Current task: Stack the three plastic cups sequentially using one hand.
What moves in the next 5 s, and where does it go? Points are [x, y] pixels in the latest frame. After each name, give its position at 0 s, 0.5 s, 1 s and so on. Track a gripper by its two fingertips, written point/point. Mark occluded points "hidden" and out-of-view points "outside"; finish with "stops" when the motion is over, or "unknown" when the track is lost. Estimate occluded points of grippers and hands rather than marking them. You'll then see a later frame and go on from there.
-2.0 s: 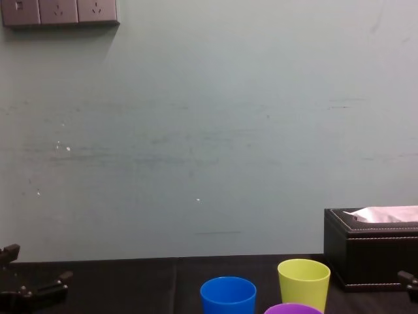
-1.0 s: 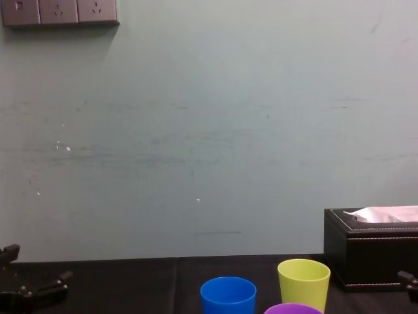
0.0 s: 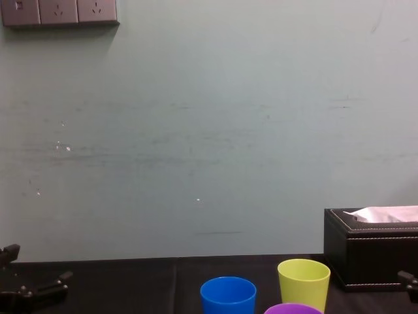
right gripper: [417, 311]/[400, 277] [417, 305]/[395, 271] [417, 305]/[408, 271] outside outside outside outside outside outside outside outside

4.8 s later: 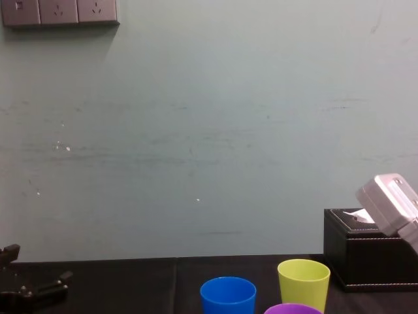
purple plastic cup: [293, 313] [293, 313] [293, 313] [280, 265] [255, 233] [234, 233] [224, 242] [224, 252] [225, 258] [226, 263] [227, 286]
right gripper: outside outside [268, 313]/[291, 313] [254, 274]/[277, 262] [230, 241]/[253, 229] [210, 240]/[234, 229] [201, 250]/[225, 238] [200, 260]/[225, 248] [202, 267]/[227, 254] [203, 272]/[228, 259] [202, 276]/[236, 259]

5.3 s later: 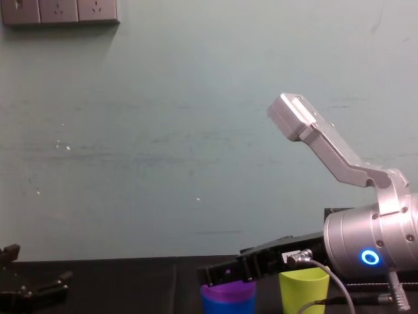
right gripper: [200, 277]/[243, 256] [234, 274]/[273, 259] [269, 272]/[302, 261] [292, 277]/[323, 268] [298, 293]/[331, 281] [304, 309]/[338, 293] [294, 309]/[329, 292] [281, 307]/[317, 288] stops

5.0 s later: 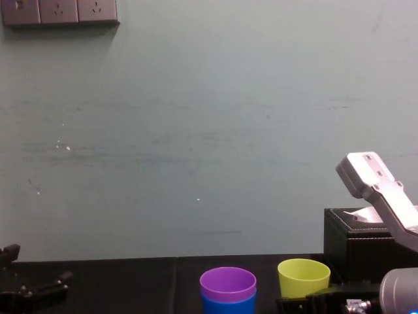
yellow-green plastic cup: [304, 296] [305, 295] [306, 292] [297, 243] [275, 207] [250, 206] [234, 218] [230, 230] [228, 238] [228, 245] [228, 251]
right gripper: [279, 308]/[315, 290] [284, 305]/[308, 293] [286, 303]/[309, 290] [276, 253]/[299, 241] [254, 217]/[277, 205] [228, 215]/[252, 203] [212, 228]/[236, 215] [208, 239]/[232, 227] [206, 247]/[231, 235] [207, 254]/[231, 241] [207, 261]/[231, 247]

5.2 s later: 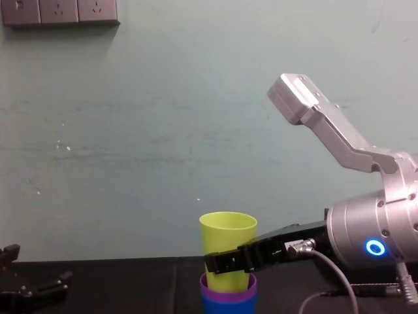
yellow-green plastic cup: [228, 254] [228, 269] [227, 285] [228, 298] stops
right gripper: [207, 264]/[231, 250] [205, 270]/[233, 253] [203, 276]/[235, 257] [202, 277]/[248, 254] [219, 220]/[269, 202] [274, 249]/[329, 232] [312, 283]/[371, 266] [314, 310]/[374, 293] stops

